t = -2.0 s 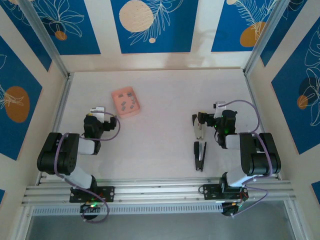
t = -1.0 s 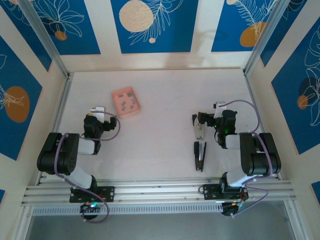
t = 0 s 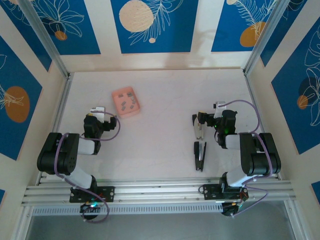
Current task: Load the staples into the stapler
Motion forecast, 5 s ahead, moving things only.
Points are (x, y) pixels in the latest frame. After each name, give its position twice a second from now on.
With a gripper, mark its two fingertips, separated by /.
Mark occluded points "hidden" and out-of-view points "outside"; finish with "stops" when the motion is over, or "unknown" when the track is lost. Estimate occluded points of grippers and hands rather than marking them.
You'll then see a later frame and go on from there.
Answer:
black stapler: (199, 155) (199, 155) (199, 155) (199, 155) (199, 155) (199, 156) (196, 153) (186, 144) (176, 133) (173, 133) (171, 132)
robot's left gripper: (95, 114)/(112, 115) (97, 114)/(113, 116) (95, 101)/(109, 102) (126, 113)/(136, 116) (132, 119)/(142, 122) (133, 118)/(142, 121) (134, 118)/(143, 122) (150, 122)/(156, 127) (164, 133)/(169, 141) (167, 132)/(172, 138) (170, 132)/(172, 134)
robot's right gripper: (201, 112)/(217, 111) (201, 112)/(217, 111) (204, 100)/(221, 100) (191, 131)/(207, 133) (194, 145)/(209, 148) (194, 146)/(205, 149) (194, 147)/(201, 148) (187, 134)/(192, 136) (175, 123)/(179, 124) (172, 124)/(176, 124) (170, 123)/(173, 123)

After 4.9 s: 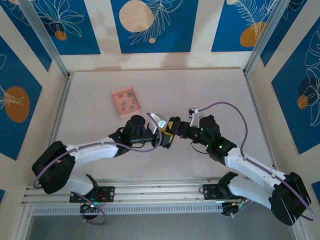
black stapler: (171, 133) (170, 131) (169, 134) (169, 137) (168, 140) (168, 140) (168, 140) (166, 142) (163, 144) stops
robot's left gripper: (169, 131)/(173, 136) (169, 131)/(172, 134) (162, 130)/(165, 133) (162, 136)/(163, 140) (165, 139)/(165, 143) (166, 142)/(166, 146) (167, 140)/(167, 146) (159, 131)/(162, 147) (159, 139)/(159, 151) (161, 142)/(161, 149) (160, 141)/(160, 147)
robot's right gripper: (170, 123)/(174, 124) (170, 123)/(173, 122) (170, 123)/(177, 120) (179, 128)/(186, 117) (176, 141)/(177, 127) (174, 143)/(173, 132) (174, 141)/(173, 134) (172, 140)/(173, 133) (167, 147)/(167, 140) (165, 148)/(165, 141) (164, 147)/(164, 139)

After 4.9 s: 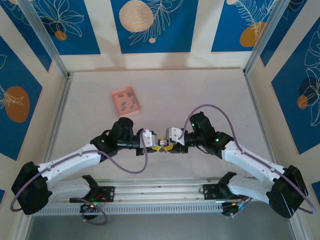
black stapler: (161, 144) (158, 144) (156, 145) (156, 145) (156, 145) (156, 145) (154, 137) (156, 136) (158, 137) (160, 138) (163, 136)
robot's left gripper: (160, 142)/(161, 147) (155, 141)/(156, 145) (155, 141)/(156, 146) (156, 141)/(156, 146) (154, 140)/(154, 145) (152, 137)/(153, 142) (156, 127)/(157, 133) (157, 127)/(158, 132) (159, 129)/(159, 135) (160, 130)/(161, 136) (161, 128)/(162, 134)
robot's right gripper: (164, 147)/(164, 139) (166, 141)/(172, 138) (161, 143)/(166, 143) (162, 142)/(165, 142) (171, 139)/(173, 140) (174, 141)/(176, 141) (178, 142)/(182, 143) (171, 139)/(175, 131) (164, 143)/(165, 132) (161, 143)/(160, 135) (162, 139)/(162, 137)

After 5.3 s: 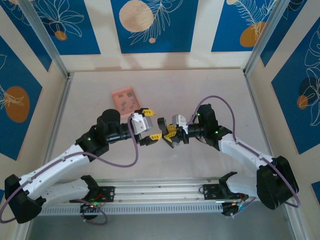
black stapler: (166, 134) (166, 124) (166, 115) (166, 113) (164, 116) (164, 118) stops
robot's left gripper: (155, 115)/(161, 133) (137, 118)/(150, 131) (132, 120)/(146, 130) (130, 121)/(145, 130) (130, 122)/(145, 130) (130, 122)/(145, 131) (130, 121)/(145, 130) (130, 121)/(144, 130) (129, 121)/(144, 130) (136, 119)/(149, 128) (152, 115)/(164, 125)
robot's right gripper: (165, 135)/(165, 132) (167, 127)/(169, 125) (168, 115)/(170, 115) (165, 109)/(167, 109) (164, 114)/(167, 114) (164, 116)/(168, 116) (162, 116)/(167, 116) (162, 116)/(166, 116) (161, 116)/(167, 116) (165, 110)/(174, 110) (196, 125)/(208, 127)

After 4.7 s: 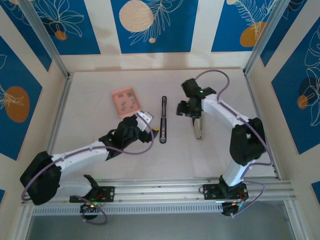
beige and black stapler: (198, 127) (198, 127) (197, 127) (193, 123) (176, 127) (166, 129) (163, 129) (161, 129) (161, 129) (159, 133) (157, 138)
robot's left gripper: (143, 118)/(156, 127) (154, 115)/(165, 125) (154, 114)/(166, 124) (151, 113)/(164, 122) (147, 114)/(158, 122) (150, 120)/(160, 126) (152, 118)/(160, 122) (153, 120)/(161, 123) (158, 121)/(161, 123) (155, 123)/(158, 125) (154, 130)/(156, 134)
robot's right gripper: (180, 113)/(190, 115) (195, 126)/(207, 129) (194, 130)/(202, 131) (193, 127)/(199, 128) (173, 133)/(178, 132) (161, 137)/(165, 134) (158, 138)/(162, 136) (157, 139)/(161, 136) (157, 138)/(161, 136) (157, 137)/(165, 133) (166, 129)/(172, 127)

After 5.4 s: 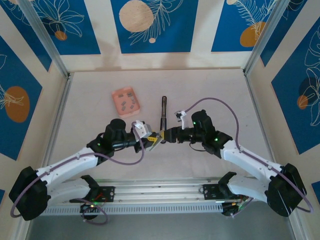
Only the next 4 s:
beige and black stapler: (155, 141) (154, 139) (153, 138) (152, 135) (152, 131) (153, 130) (152, 130) (150, 130) (153, 129)
robot's left gripper: (154, 133)/(156, 138) (154, 133)/(156, 138) (152, 130)/(154, 135) (150, 125)/(152, 130) (150, 116)/(152, 121) (150, 116)/(153, 121) (153, 116)/(155, 121) (154, 115)/(157, 120) (154, 113)/(157, 118)
robot's right gripper: (162, 134)/(167, 133) (162, 134)/(162, 134) (170, 133)/(170, 133) (170, 135)/(171, 135) (170, 138)/(173, 139) (170, 134)/(174, 131) (161, 143)/(163, 133) (152, 145)/(153, 137) (154, 139)/(155, 131)

